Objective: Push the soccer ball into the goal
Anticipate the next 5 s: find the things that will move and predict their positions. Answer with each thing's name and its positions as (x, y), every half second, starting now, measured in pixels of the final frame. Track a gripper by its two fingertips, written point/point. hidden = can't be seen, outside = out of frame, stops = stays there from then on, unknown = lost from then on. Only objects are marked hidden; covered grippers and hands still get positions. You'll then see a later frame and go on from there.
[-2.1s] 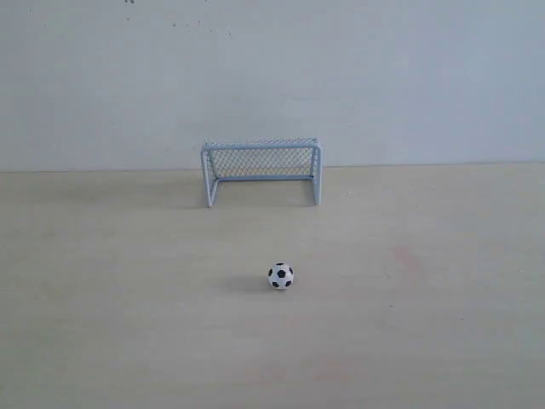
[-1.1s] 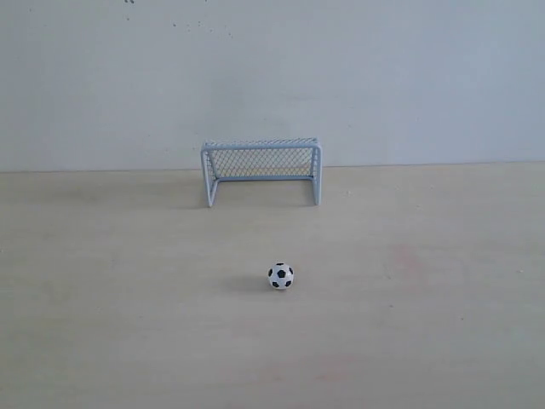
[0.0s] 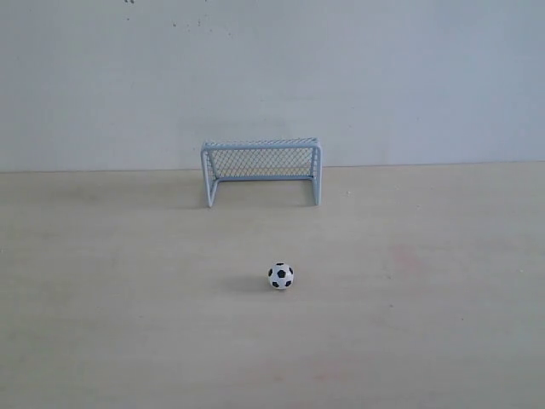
robot's right gripper: outside (447, 153)/(447, 153) outside outside (423, 205)/(423, 205) (341, 258)/(341, 258) (322, 296)/(322, 295) (304, 306)/(304, 305) (291, 307)/(291, 307) (283, 290)/(283, 290) (290, 320)/(290, 320)

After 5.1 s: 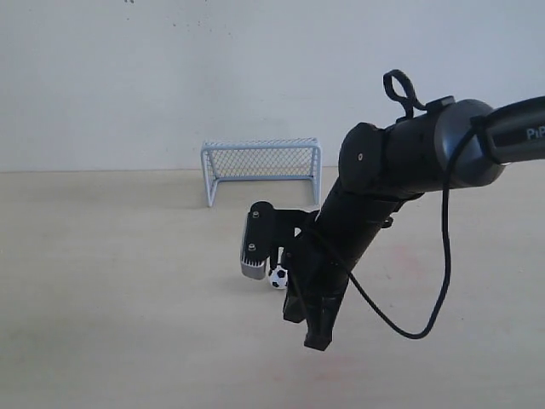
black and white soccer ball: (281, 276) (281, 276) (281, 276) (281, 276) (276, 235) (266, 201) (251, 218) (232, 243) (203, 276) (163, 320) (116, 375)
robot's right gripper: (288, 319)/(288, 319) (284, 302)/(284, 301) (282, 298)/(282, 298) (282, 310)/(282, 310) (271, 215)/(271, 215) (291, 227)/(291, 226) (335, 267)/(335, 267) (337, 257)/(337, 257) (337, 258)/(337, 257) (379, 289)/(380, 289) outside

